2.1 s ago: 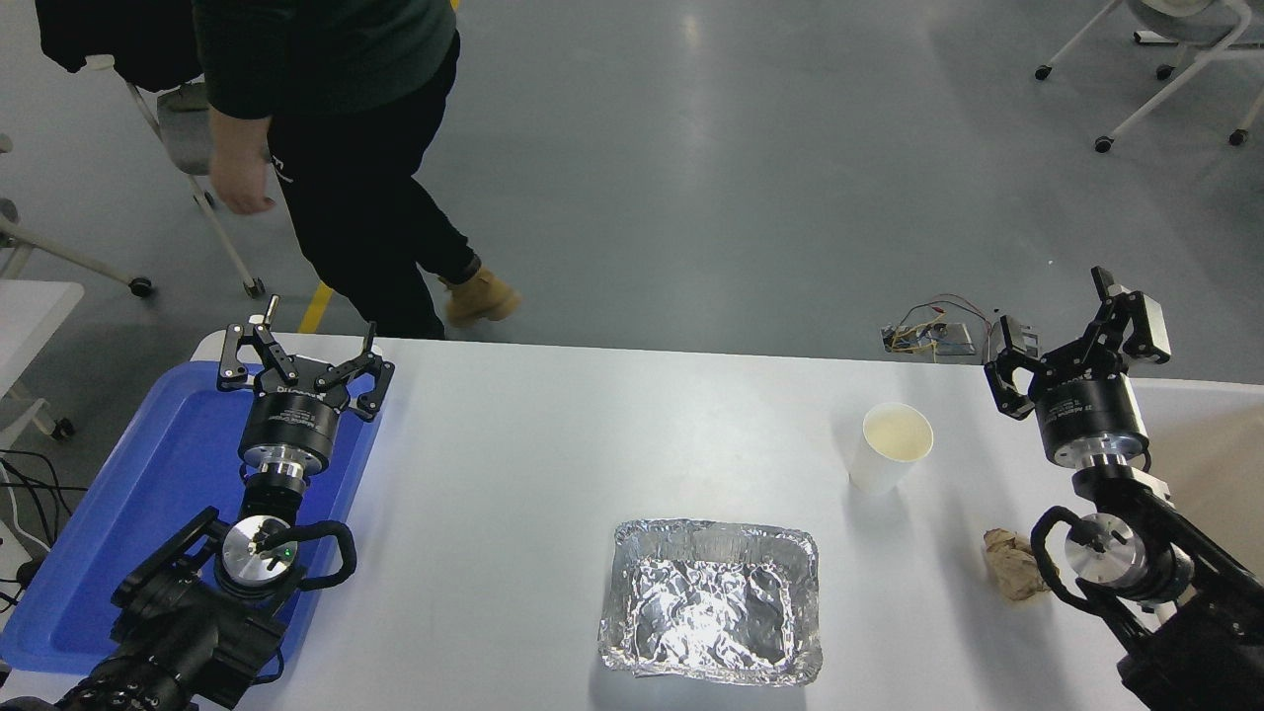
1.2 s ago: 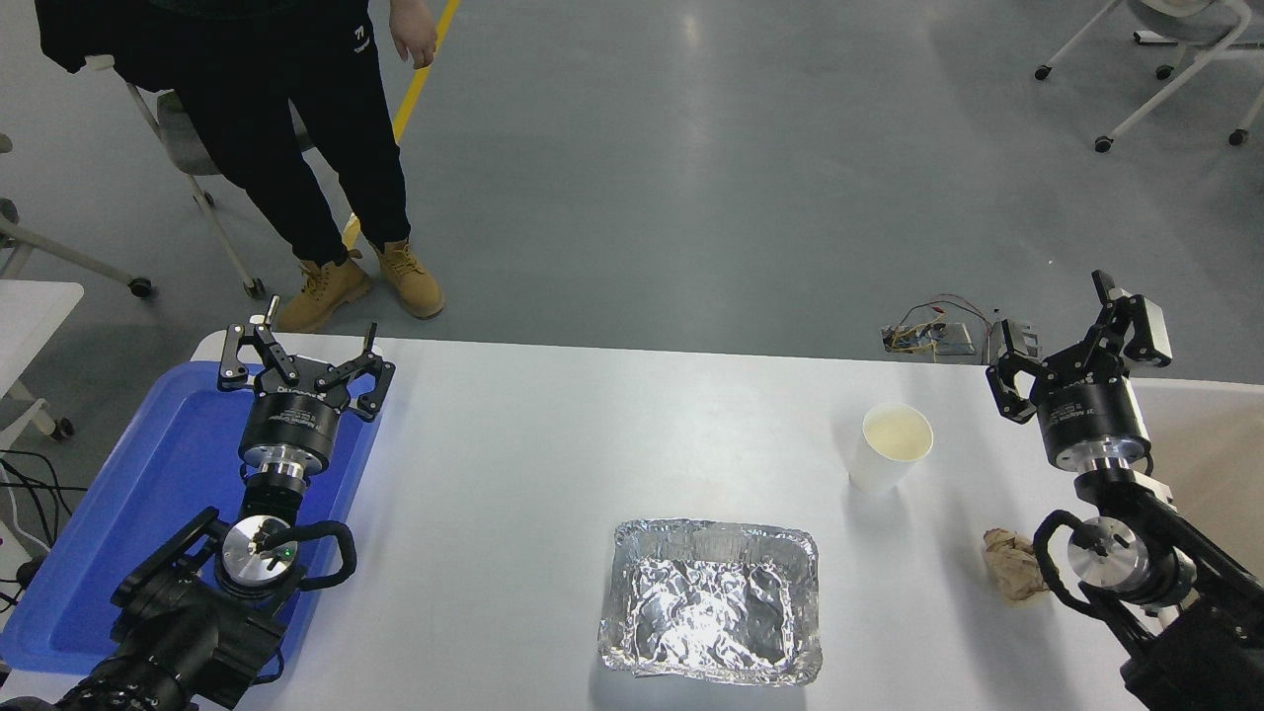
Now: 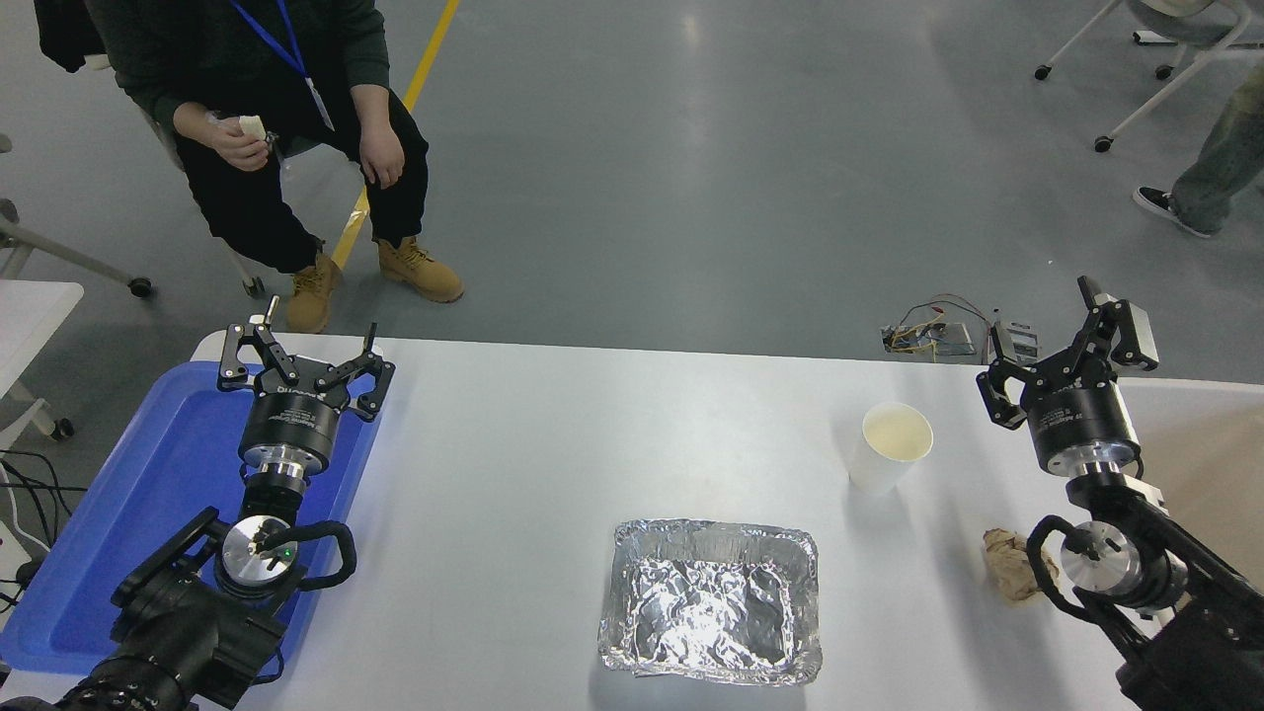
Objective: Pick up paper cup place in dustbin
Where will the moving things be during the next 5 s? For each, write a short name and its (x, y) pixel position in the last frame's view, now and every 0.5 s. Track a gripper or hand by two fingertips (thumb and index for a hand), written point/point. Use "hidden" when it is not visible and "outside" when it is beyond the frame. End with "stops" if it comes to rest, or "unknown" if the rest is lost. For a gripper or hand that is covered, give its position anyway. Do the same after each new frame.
left hand of seated person: (247, 126)/(265, 144) (268, 119)/(282, 136) (253, 101)/(271, 119) (251, 109)/(268, 127) (259, 131)/(275, 149) stops
right hand of seated person: (367, 176)/(383, 188) (315, 131)/(324, 145) (299, 121)/(308, 135) (301, 129)/(311, 143) (305, 141)/(313, 155) stops
robot's right gripper: (1080, 279)/(1000, 326) (1126, 234)/(1056, 296) (1080, 233)/(1077, 305) (1067, 262)/(1128, 314) (1041, 284)/(1130, 311) (958, 294)/(1051, 307) (923, 344)/(1019, 349) (928, 318)/(1026, 320) (934, 325)/(1030, 326) (943, 373)/(1031, 375) (922, 400)/(1002, 403)

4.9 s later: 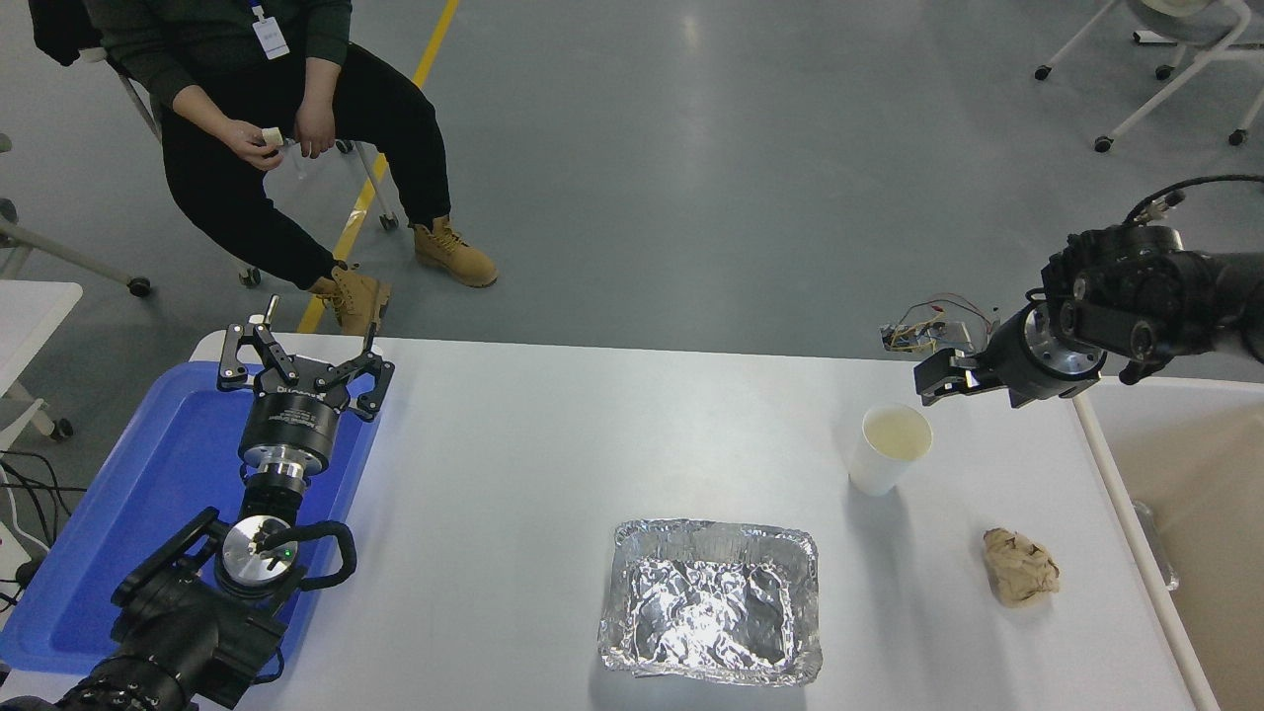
white paper cup: (891, 448) (891, 448) (889, 448) (875, 448) (866, 439) (922, 362) (988, 306) (1021, 270) (1044, 275) (1112, 304) (1175, 363)
passer-by's hand: outside outside outside outside (1234, 120)/(1242, 136) (1163, 86)/(1175, 102) (1122, 73)/(1134, 87) outside outside outside outside
robot's right gripper: (928, 394)/(1009, 396) (903, 417)/(979, 420) (899, 431)/(942, 433) (900, 443)/(900, 443) (890, 433)/(890, 433) (942, 359)/(942, 359) (1027, 291)/(1027, 291) (1049, 262)/(1049, 262) (1055, 268)/(1055, 268) (1147, 294)/(1147, 294) (1219, 362)/(1219, 362)

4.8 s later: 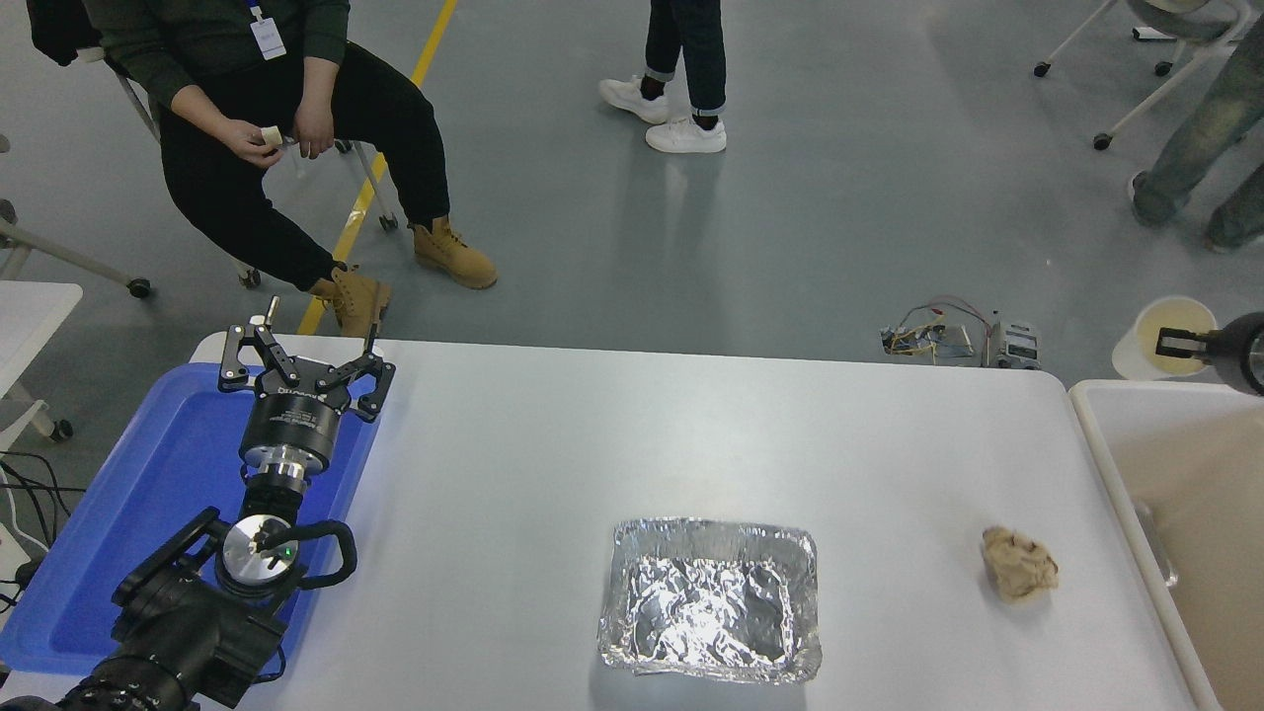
white paper cup: (1163, 340) (1199, 409) (1232, 478) (1241, 525) (1230, 560) hidden hidden hidden hidden hidden hidden
left hand of seated person: (265, 134)/(278, 152) (266, 135)/(280, 152) (267, 136)/(280, 152) (267, 136)/(280, 152) (267, 136)/(282, 152) (265, 138)/(280, 152) (252, 116)/(267, 130) (206, 40)/(215, 52) outside outside (187, 6)/(192, 12)
robot's right gripper: (1197, 339)/(1197, 339) outside outside outside outside (1240, 508)/outside (1200, 369)/outside (1105, 261)/(1198, 269) (1035, 222)/(1124, 234) (977, 253)/(1068, 264) (949, 273)/(1044, 276)

